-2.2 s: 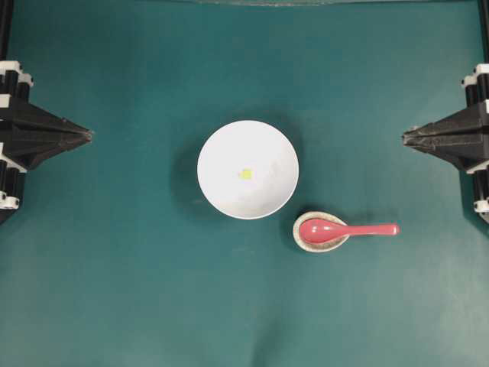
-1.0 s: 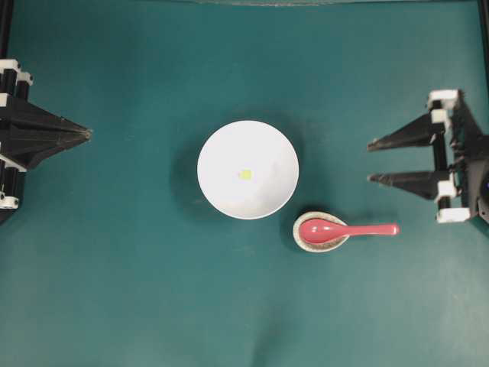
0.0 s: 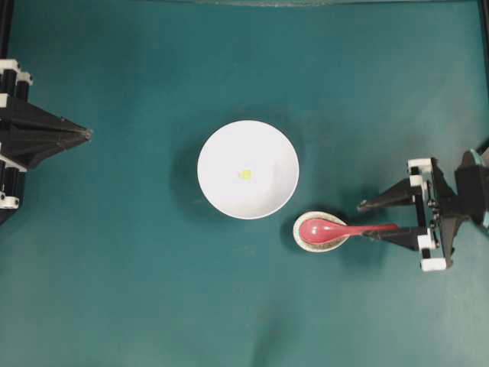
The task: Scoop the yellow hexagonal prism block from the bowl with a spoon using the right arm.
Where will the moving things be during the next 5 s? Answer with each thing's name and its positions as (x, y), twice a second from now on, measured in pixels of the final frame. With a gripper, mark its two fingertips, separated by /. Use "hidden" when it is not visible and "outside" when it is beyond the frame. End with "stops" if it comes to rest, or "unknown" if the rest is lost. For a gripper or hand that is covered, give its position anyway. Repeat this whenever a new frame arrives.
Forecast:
red spoon: (342, 230) (342, 230) (342, 230) (342, 230) (342, 230) (342, 231) (338, 233) (333, 222) (311, 198) (294, 178) (286, 178)
robot's right gripper: (368, 243)/(364, 198) (364, 247)/(361, 205) (364, 248)/(361, 206) (364, 248)/(361, 207) (363, 249)/(360, 207) (361, 242)/(359, 216) (361, 249)/(358, 222) (356, 236)/(354, 209) (330, 214)/(331, 187) (317, 185)/(320, 159) (299, 184)/(302, 158)

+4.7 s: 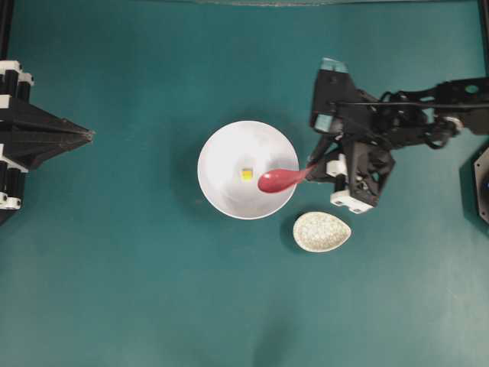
red spoon: (289, 177) (283, 178) (270, 173) (256, 166) (249, 159) (245, 155) (241, 148) (237, 138) (233, 129) (248, 110) (267, 113)
yellow hexagonal prism block: (246, 174) (246, 174) (238, 170) (226, 162) (218, 157) (214, 154) (211, 148) (208, 139) (204, 130) (220, 109) (237, 111)
robot's right gripper: (309, 185)/(312, 159) (295, 184)/(298, 159) (284, 180)/(287, 155) (269, 171)/(273, 146) (264, 165)/(268, 140) (260, 161)/(265, 136) (258, 159)/(262, 134) (255, 154)/(259, 128) (252, 143)/(257, 116) (280, 125)/(284, 94) (293, 129)/(297, 97)

